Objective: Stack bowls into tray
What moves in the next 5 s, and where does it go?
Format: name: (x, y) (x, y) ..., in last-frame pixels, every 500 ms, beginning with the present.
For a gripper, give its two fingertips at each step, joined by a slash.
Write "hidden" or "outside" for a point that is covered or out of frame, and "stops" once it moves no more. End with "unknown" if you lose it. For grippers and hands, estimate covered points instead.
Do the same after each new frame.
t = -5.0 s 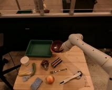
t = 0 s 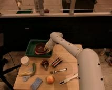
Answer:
robot's right gripper: (45, 52)/(44, 51) (45, 53)/(43, 51) (45, 53)/(42, 52) (45, 54)/(42, 52) (45, 54)/(41, 52) (44, 53)/(42, 52) (43, 52)/(43, 52) (44, 51)/(43, 51) stops

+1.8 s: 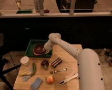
dark red bowl: (40, 49) (39, 49) (39, 48) (40, 47) (40, 47) (41, 47) (41, 47) stops
robot's right gripper: (45, 54)/(41, 52) (45, 54)/(41, 52) (43, 52)/(43, 52) (44, 51)/(43, 51) (44, 50)/(44, 50) (44, 51)/(44, 50) (44, 51)/(44, 51) (45, 51)/(44, 51) (46, 52)/(43, 50) stops

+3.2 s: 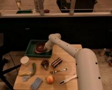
robot's right gripper: (45, 51)/(44, 51) (45, 51)/(44, 51) (46, 52)/(42, 49) (46, 52)/(42, 50) (45, 52)/(43, 50) (45, 52)/(43, 51) (45, 52)/(44, 51) (46, 53)/(44, 51) (46, 53)/(44, 52) (46, 53)/(44, 52) (45, 53)/(45, 52)

